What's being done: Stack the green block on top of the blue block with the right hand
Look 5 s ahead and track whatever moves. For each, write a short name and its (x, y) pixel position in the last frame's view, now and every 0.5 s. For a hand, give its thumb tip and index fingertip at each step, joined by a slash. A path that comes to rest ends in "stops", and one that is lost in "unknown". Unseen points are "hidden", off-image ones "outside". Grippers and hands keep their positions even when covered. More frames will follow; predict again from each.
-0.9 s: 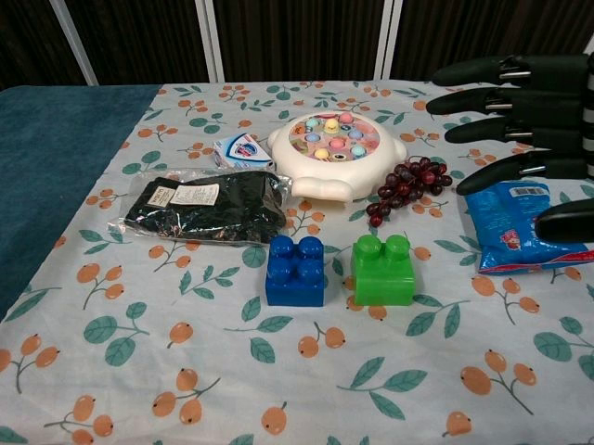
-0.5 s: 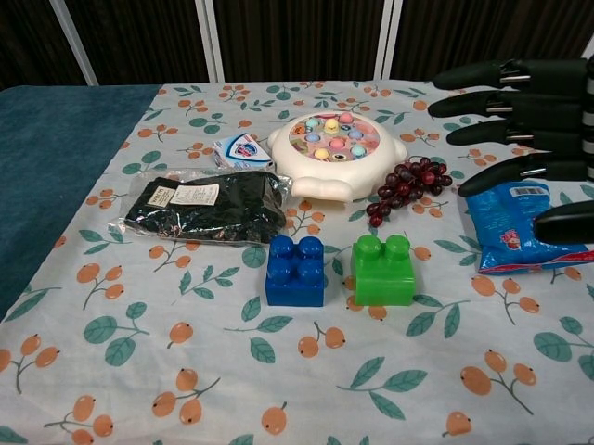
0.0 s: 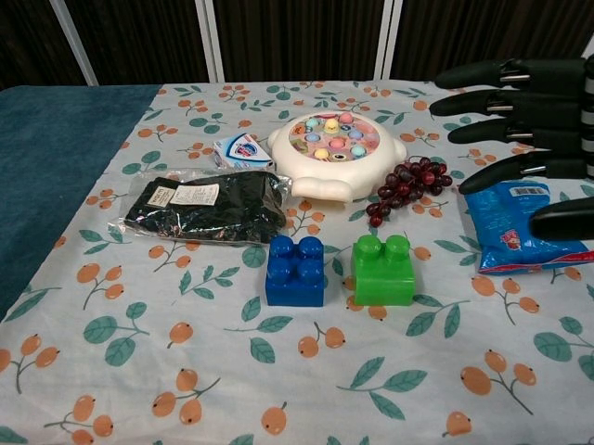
green block: (382, 271) (382, 271) (382, 271) (382, 271) (382, 271) (381, 272) (368, 260) (338, 218) (305, 217) (293, 222) (294, 223)
right robot hand: (531, 225)/(435, 81) (493, 245)/(415, 108) (438, 265)/(375, 146) (390, 291)/(343, 197) (381, 301)/(347, 228) (378, 300)/(351, 241) (366, 286)/(341, 232) (334, 244)/(311, 188) (300, 242)/(282, 186) (288, 247)/(268, 190) (289, 247)/(268, 191)

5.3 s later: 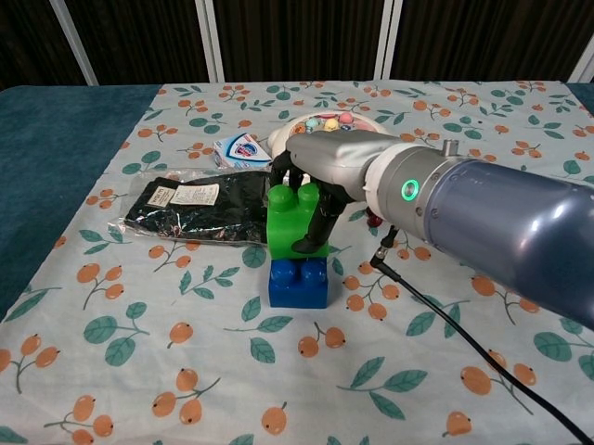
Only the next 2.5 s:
green block: (298, 222) (306, 235) stops
blue block: (298, 273) (308, 282) stops
right robot hand: (292, 247)/(272, 190) (301, 259)/(280, 204) (304, 262)/(280, 201) (315, 258)/(276, 163) (382, 229)/(338, 115) outside

